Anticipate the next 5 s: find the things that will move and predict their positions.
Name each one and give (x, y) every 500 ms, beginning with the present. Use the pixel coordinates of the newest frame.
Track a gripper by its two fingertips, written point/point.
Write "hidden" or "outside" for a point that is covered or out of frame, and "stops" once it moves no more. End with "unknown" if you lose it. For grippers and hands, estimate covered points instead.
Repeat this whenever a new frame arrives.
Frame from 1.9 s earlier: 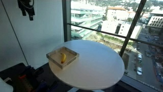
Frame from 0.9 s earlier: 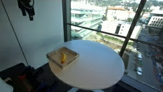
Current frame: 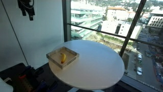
gripper: (31, 21)/(25, 16) (31, 21)/(25, 17) (34, 21)/(27, 18) (41, 17)/(34, 16) (44, 16)/(37, 15) (47, 17)/(40, 16) (50, 19)/(43, 18) (51, 24)/(44, 22) (52, 27)/(45, 25) (54, 30)/(47, 28) (59, 33)/(53, 30)

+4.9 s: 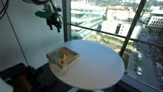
gripper: (59, 32)/(52, 30) (62, 34)/(55, 32) (62, 36)/(55, 34) (63, 36)/(55, 35) (64, 35)/(55, 35) (64, 35)/(55, 35) (64, 35)/(55, 35) (64, 36)/(55, 35) (63, 36)/(54, 36) (63, 37)/(54, 37) (64, 38)/(55, 39)

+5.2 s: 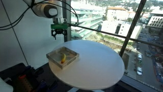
gripper: (64, 39)/(56, 40) (65, 40)/(57, 41) (66, 41)/(59, 42) (66, 43)/(58, 44) (66, 45)/(58, 46) (66, 47)/(59, 47) (67, 48)/(60, 48) (67, 50)/(60, 51) (67, 52)/(60, 52) stops

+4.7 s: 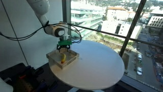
gripper: (67, 52)/(60, 52) (67, 52)/(59, 53) (67, 52)/(59, 53) (67, 52)/(60, 53) (67, 52)/(60, 53) (67, 53)/(60, 54) (67, 54)/(60, 55) (67, 54)/(60, 55) (67, 55)/(60, 56) stops

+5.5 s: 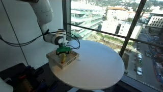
yellow banana: (63, 58) (63, 58) (63, 58) (63, 58) (62, 58) (62, 56) (62, 54) (61, 52) (60, 51) (59, 50) (58, 50)
gripper: (67, 57)/(59, 57) (66, 57)/(59, 58) (65, 58)/(61, 58) (65, 58)/(61, 58) (64, 57)/(61, 57) (64, 56)/(61, 56) (64, 54)/(61, 54) (64, 52)/(60, 52) (63, 51)/(59, 51) (61, 49)/(58, 49) (61, 49)/(57, 49)

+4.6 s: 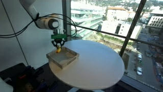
yellow banana: (59, 50) (58, 50) (57, 51) (58, 50) (58, 50) (59, 50) (61, 51) (62, 53) (64, 55) (67, 57) (71, 58)
gripper: (61, 49)/(58, 49) (61, 49)/(57, 49) (61, 50)/(57, 50) (62, 50)/(58, 50) (63, 49)/(59, 49) (64, 49)/(61, 49) (65, 51)/(62, 50) (68, 53)/(64, 52) (69, 55)/(66, 54) (72, 57)/(68, 56) (76, 59)/(72, 57)

